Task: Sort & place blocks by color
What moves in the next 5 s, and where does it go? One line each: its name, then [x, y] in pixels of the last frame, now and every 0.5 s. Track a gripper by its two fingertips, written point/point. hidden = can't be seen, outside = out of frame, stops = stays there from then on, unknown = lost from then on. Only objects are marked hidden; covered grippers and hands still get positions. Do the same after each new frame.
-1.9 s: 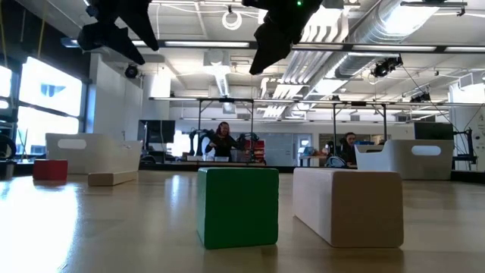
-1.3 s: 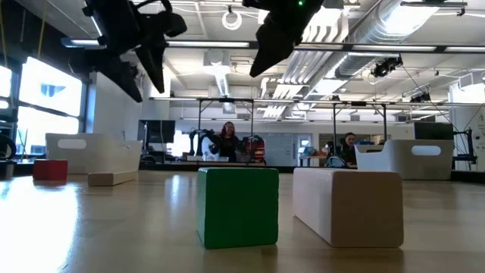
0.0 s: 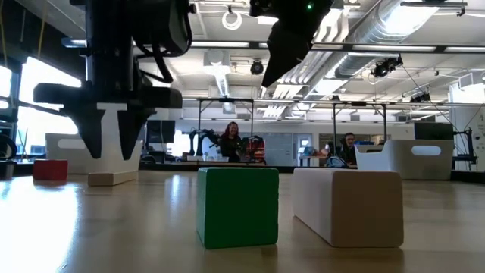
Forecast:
flat wooden plank block: [113, 178] [113, 178] [113, 178] [128, 168] [144, 157] [180, 108] [205, 80] [223, 63] [237, 47] [242, 41] [243, 40]
robot's left gripper: [100, 156]/[125, 157] [99, 166]/[126, 168] [98, 180]/[122, 184] [109, 181]/[115, 185] [127, 159]/[129, 161] [170, 110]/[169, 107] [186, 96]/[186, 93] [215, 73]/[214, 70] [227, 61]/[227, 59] [234, 53]/[234, 50] [234, 53]/[234, 50]
robot's right gripper: [264, 86]/[267, 81] [264, 87]/[267, 82] [265, 87]/[268, 82] [265, 88]/[268, 83] [265, 88]/[263, 87] [246, 75]/[244, 74] [224, 28]/[222, 31] outside/[224, 1] [250, 9]/[244, 20] [257, 17]/[251, 27] [259, 26]/[256, 30]

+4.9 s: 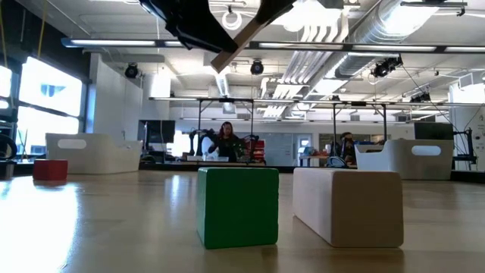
flat wooden plank block: [242, 39] [246, 42] [266, 63] [315, 75] [349, 99] [374, 108] [402, 114] [407, 136] [415, 151] hidden hidden
robot's left gripper: [234, 53]/[234, 50] [234, 54]/[234, 50] [225, 64]/[227, 62] [224, 65]/[225, 64] [224, 65]/[225, 65] [223, 66]/[224, 65] [223, 66]/[224, 66] [222, 67]/[223, 67] [220, 69]/[221, 69] [211, 77]/[211, 80] [211, 77]/[210, 80]
robot's right gripper: [259, 24]/[255, 29] [260, 27]/[257, 32] [277, 49]/[277, 50] [321, 65]/[323, 62] [352, 91]/[355, 86] [373, 103]/[379, 97] [398, 109]/[407, 104] [396, 131]/[405, 128] [394, 135]/[411, 129] [381, 129]/[397, 125] [398, 131]/[415, 131]

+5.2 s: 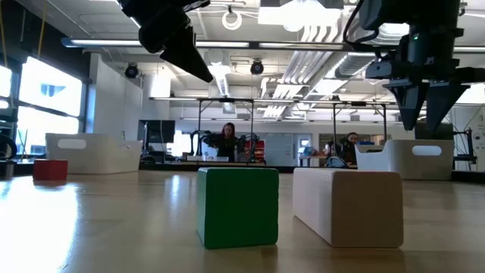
robot's right gripper: [409, 130]/[429, 130] [445, 138]/[470, 137] outside outside outside outside outside outside [464, 145]/outside [472, 173]/outside outside

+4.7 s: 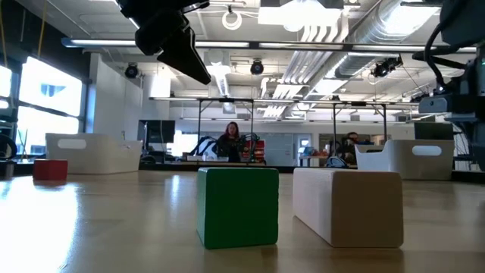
flat red block: hidden hidden hidden hidden [462, 171] [408, 145] [355, 118] [302, 89] [275, 76] [264, 68] [256, 56]
robot's left gripper: [209, 78]/[208, 82] [209, 78]/[208, 82] [209, 78]/[208, 82] [209, 78]/[208, 82] [209, 89]/[215, 88] [224, 93]/[232, 80] [234, 82]/[243, 66] [240, 75]/[249, 56] [241, 71]/[250, 51] [245, 65]/[255, 43] [243, 68]/[254, 48]
robot's right gripper: outside outside outside outside [477, 175]/outside [409, 140]/[419, 142] [357, 123]/[364, 124] [304, 93]/[308, 94] [280, 83]/[282, 82] [270, 76]/[270, 73] [265, 67]/[266, 64]

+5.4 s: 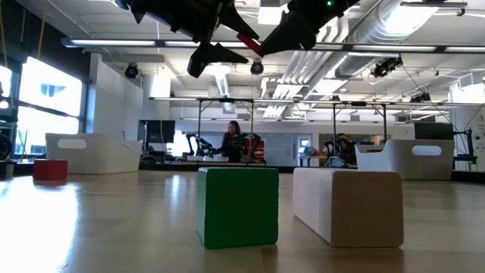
flat red block: [251, 45] [251, 49] [250, 55] [216, 77] [174, 94] [133, 111] [108, 124] hidden hidden hidden hidden
robot's left gripper: [248, 61]/[257, 41] [251, 53]/[255, 46] [249, 58]/[251, 54] [214, 80]/[216, 78] [157, 96]/[159, 96] [123, 109]/[126, 110] [101, 124]/[104, 126] [97, 121]/[104, 126] [97, 126]/[105, 131] [100, 126]/[108, 131] [101, 128]/[108, 131]
robot's right gripper: [258, 52]/[260, 49] [259, 54]/[260, 51] [260, 55]/[262, 52] [262, 60]/[266, 58] [262, 60]/[266, 59] [267, 68]/[270, 70] [268, 69]/[272, 72] [267, 67]/[271, 72] [272, 51]/[269, 64] [290, 24]/[277, 40] outside/[264, 0]

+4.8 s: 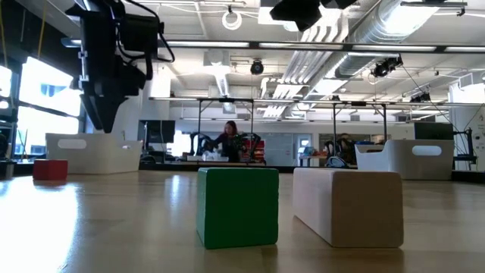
thick wooden block: [348, 206] [348, 206] [348, 206] [348, 206] [348, 206] [348, 206] [348, 206] [348, 206] [361, 206] [379, 203] [393, 194]
robot's left gripper: [101, 128]/[108, 131] [102, 127]/[107, 130] [99, 125]/[103, 127] [108, 107]/[111, 105] [122, 94]/[125, 88] [130, 92]/[132, 87] [133, 91]/[136, 87] stops
robot's right gripper: outside/[273, 17] outside outside outside [276, 22]/[302, 63] [304, 49]/[340, 85] [301, 83]/[340, 114] [309, 136]/[353, 165] [304, 155]/[351, 182] [342, 205]/[388, 221] [370, 209]/[387, 215]

